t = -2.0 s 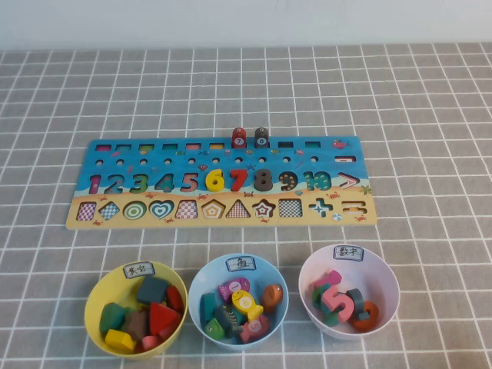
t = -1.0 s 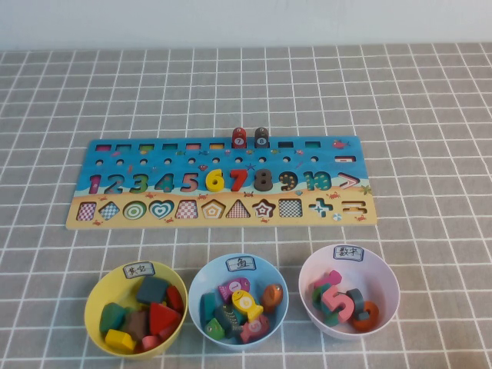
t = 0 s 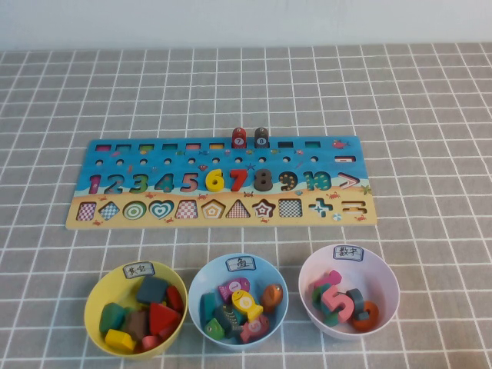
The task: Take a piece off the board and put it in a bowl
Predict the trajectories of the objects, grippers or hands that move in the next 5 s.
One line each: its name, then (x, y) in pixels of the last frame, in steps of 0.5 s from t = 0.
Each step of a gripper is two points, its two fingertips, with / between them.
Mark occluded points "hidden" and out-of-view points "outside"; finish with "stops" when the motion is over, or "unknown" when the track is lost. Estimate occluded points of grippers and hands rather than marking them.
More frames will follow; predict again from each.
robot's left gripper: outside outside (18, 249)/(18, 249) (92, 165)/(92, 165) (194, 174)/(194, 174) (212, 176)/(212, 176) (191, 177)/(216, 181) (202, 159)/(227, 163) (205, 169)/(227, 172) (203, 177)/(225, 180) (203, 176)/(225, 179)

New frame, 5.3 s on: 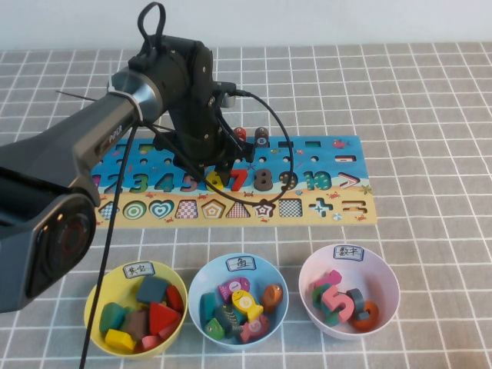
yellow number 6 piece: (214, 181) (214, 181) (214, 181) (214, 181) (217, 176) (220, 145) (260, 226) (310, 303) (366, 316) (370, 291) (367, 280)
robot's left gripper: (203, 178)/(224, 181) (202, 180)/(223, 182) (205, 181)/(222, 183) (206, 181)/(221, 183) (210, 170)/(225, 172) (213, 141)/(229, 144) (230, 175)/(247, 183) (305, 291)/(322, 306) (365, 308)/(383, 324) (363, 283)/(381, 296) (359, 269)/(380, 274)

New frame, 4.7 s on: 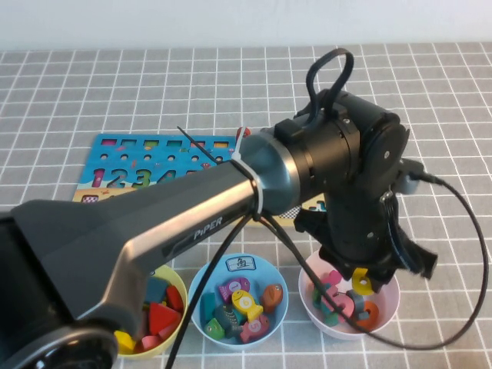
robot's left gripper: (354, 277)/(375, 285) (365, 268)/(386, 273) (360, 282)/(381, 288) (355, 277)/(385, 285) (307, 244)/(309, 245) (233, 258)/(234, 258) (160, 253)/(160, 253) (112, 267)/(113, 267) (137, 247)/(137, 247) outside outside

